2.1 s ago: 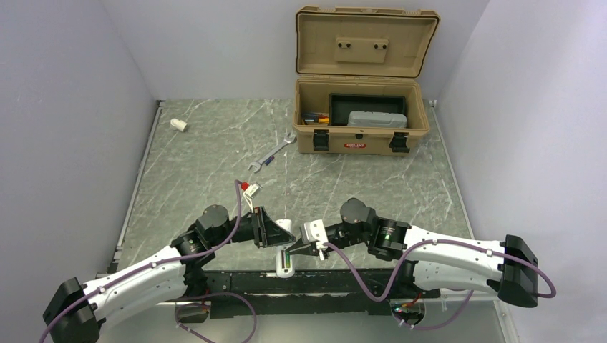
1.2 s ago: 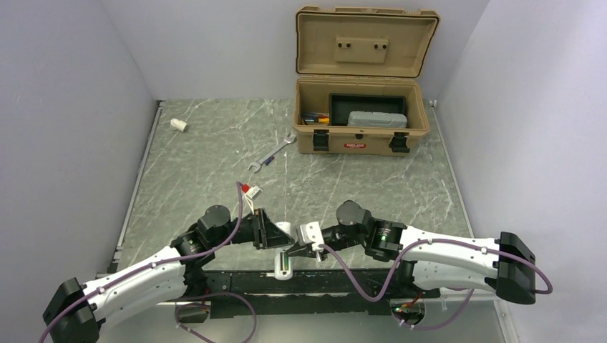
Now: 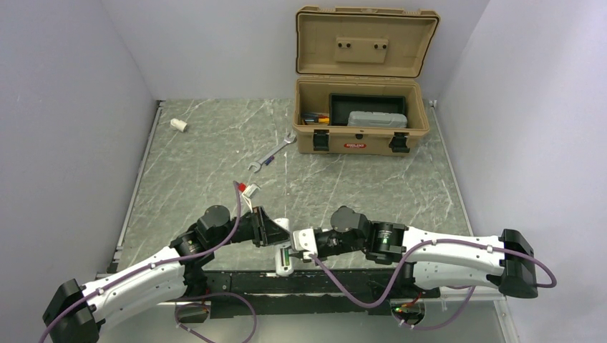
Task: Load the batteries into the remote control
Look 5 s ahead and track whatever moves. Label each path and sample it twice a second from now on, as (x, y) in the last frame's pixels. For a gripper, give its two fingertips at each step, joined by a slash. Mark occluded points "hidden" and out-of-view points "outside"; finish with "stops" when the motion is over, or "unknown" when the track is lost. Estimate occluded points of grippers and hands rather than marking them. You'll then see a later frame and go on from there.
white remote control: (283, 246) (283, 238) (280, 236) (279, 235) (278, 235) (276, 234) (272, 235) (254, 226) (239, 220) (232, 221) (227, 222)
green battery: (283, 258) (284, 249) (282, 247) (281, 247) (280, 246) (278, 246) (275, 246) (258, 237) (245, 232) (238, 233) (234, 233)
robot's left gripper: (291, 234)/(293, 234) (290, 226)/(292, 226) (288, 224)/(290, 225) (286, 224)/(288, 225) (286, 224)/(288, 224) (285, 222)/(287, 223) (282, 222)/(284, 223) (261, 223)/(264, 222) (241, 206)/(245, 206) (234, 207)/(238, 207) (231, 208)/(235, 208)
robot's right gripper: (288, 256)/(287, 250) (299, 261)/(299, 253) (290, 244)/(300, 226) (282, 241)/(290, 232) (280, 244)/(286, 238) (280, 243)/(284, 238) (279, 247)/(289, 232) (295, 179)/(312, 176) (262, 172)/(277, 170) (264, 162)/(276, 161) (266, 161)/(277, 160)

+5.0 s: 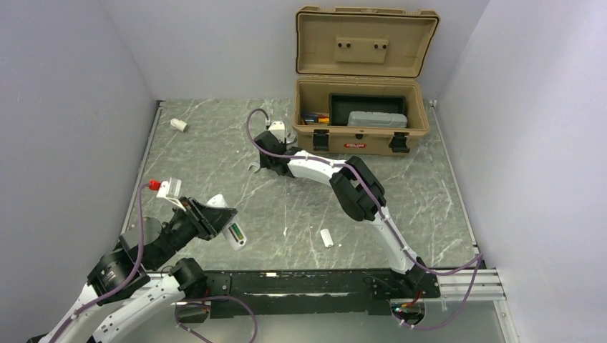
white remote control: (227, 222) (224, 223) (223, 223) (226, 225) (237, 227) (239, 226) (242, 226) (245, 226) stops
green battery: (233, 233) (231, 234) (230, 234) (234, 236) (244, 238) (245, 237) (248, 237) (251, 236) stops
blue-purple battery: hidden hidden hidden hidden (304, 233) (304, 245) (302, 254) (301, 264) (300, 274) (303, 277) (295, 253)
robot's left gripper: (231, 208)/(235, 208) (228, 209)/(232, 209) (227, 209)/(231, 209) (230, 212)/(235, 212) (242, 214)/(245, 214) (244, 212)/(247, 212) (244, 212)/(248, 212) (248, 213)/(251, 213) stops
robot's right gripper: (266, 160)/(277, 160) (271, 159)/(277, 158) (280, 167)/(282, 167) (298, 210)/(299, 209) (306, 236)/(307, 235) (308, 249)/(309, 248) (305, 250)/(306, 249) (300, 254)/(300, 252) (304, 276)/(303, 274) (305, 279)/(304, 277) (296, 250)/(296, 248)

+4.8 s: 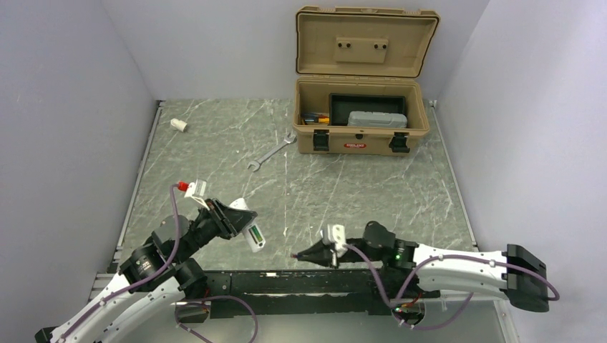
white remote control: (248, 225) (249, 225) (256, 227) (263, 230) (269, 226) (273, 222) stops
green battery: (253, 235) (256, 235) (262, 239) (268, 242) (274, 236) (279, 231) (281, 229) (283, 227) (283, 226) (282, 226) hidden
blue-purple battery: (295, 256) (296, 249) (302, 238) (309, 226) (309, 215) (306, 210) (298, 215) (290, 221) (286, 224) (285, 224) hidden
robot's left gripper: (252, 212)/(255, 212) (254, 211)/(257, 212) (267, 216)/(268, 220) (271, 217)/(271, 221) (275, 216)/(277, 216) (273, 206)/(274, 205) (279, 207)/(280, 205) stops
robot's right gripper: (298, 258)/(297, 256) (299, 251)/(299, 249) (300, 244)/(301, 242) (311, 227)/(312, 226) (317, 213)/(319, 212) (304, 219)/(305, 218) (297, 232)/(299, 231) (293, 230)/(294, 229) (290, 229)/(291, 228) (287, 227)/(288, 225) (283, 228)/(288, 224)

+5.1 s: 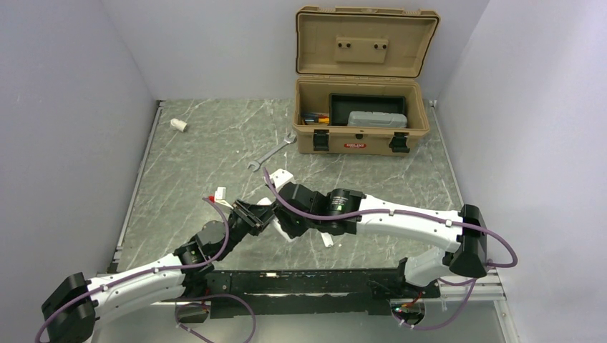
white remote control: (277, 220) (277, 220) (278, 221) (278, 228) (284, 238) stops
green battery: hidden hidden (283, 228) (282, 236) (286, 246) stops
blue-purple battery: hidden hidden (285, 226) (285, 234) (289, 244) (290, 247) stops
robot's left gripper: (278, 207)/(280, 205) (278, 208)/(279, 205) (279, 209)/(280, 206) (278, 215)/(279, 212) (287, 226)/(288, 224) (290, 227)/(290, 226) stops
robot's right gripper: (283, 228)/(289, 223) (281, 229)/(289, 222) (286, 224)/(297, 212) (303, 250)/(304, 228) (296, 273)/(288, 255) (295, 266)/(287, 251) (293, 266)/(287, 253) (293, 264)/(287, 254) stops

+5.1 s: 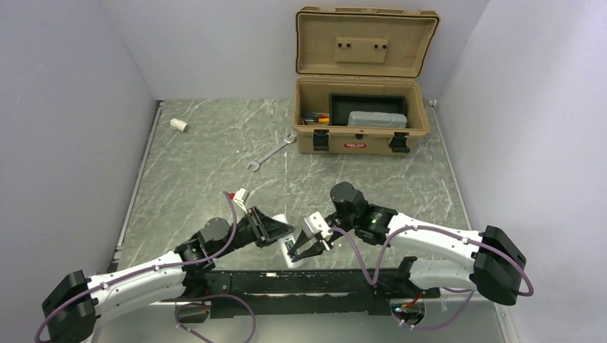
robot's right gripper: (292, 261)/(288, 255) (289, 261)/(285, 255) (288, 261)/(285, 255) (288, 259)/(284, 254) (288, 258)/(284, 252) (283, 251)/(280, 244) (285, 247)/(281, 236) (298, 236)/(299, 216) (292, 235)/(299, 224) (292, 242)/(297, 236) (291, 246)/(293, 244)

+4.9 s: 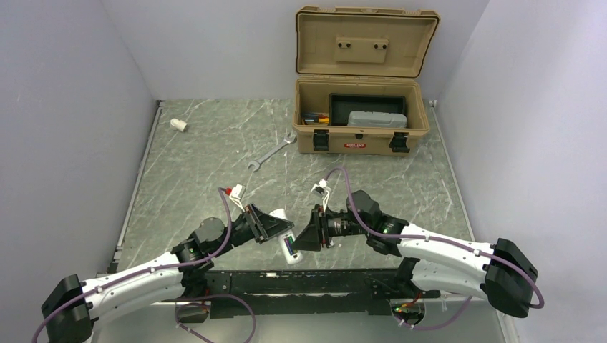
white remote control: (286, 236) (285, 238) (285, 237) (283, 238) (281, 240) (278, 241) (277, 243) (277, 243) (276, 243) (276, 240) (276, 237)
green battery: (288, 246) (287, 247) (287, 246) (285, 248) (282, 250) (279, 251) (278, 253) (278, 253) (278, 252) (279, 249) (279, 246)
blue-purple battery: (291, 244) (290, 246) (290, 245) (288, 247) (285, 249) (283, 250) (282, 252) (282, 252) (281, 251) (281, 248) (282, 245)
robot's left gripper: (291, 223)/(293, 222) (292, 225)/(293, 224) (292, 224)/(293, 223) (291, 223)/(293, 223) (288, 223)/(290, 222) (283, 228)/(284, 227) stops
robot's right gripper: (291, 246)/(293, 243) (290, 248)/(292, 245) (288, 248)/(291, 244) (287, 247)/(289, 244) (291, 241)/(297, 232) (319, 229)/(337, 225) (324, 244)/(341, 239) (323, 245)/(337, 240) (322, 244)/(333, 239) (325, 242)/(332, 240) (327, 237)/(334, 235)

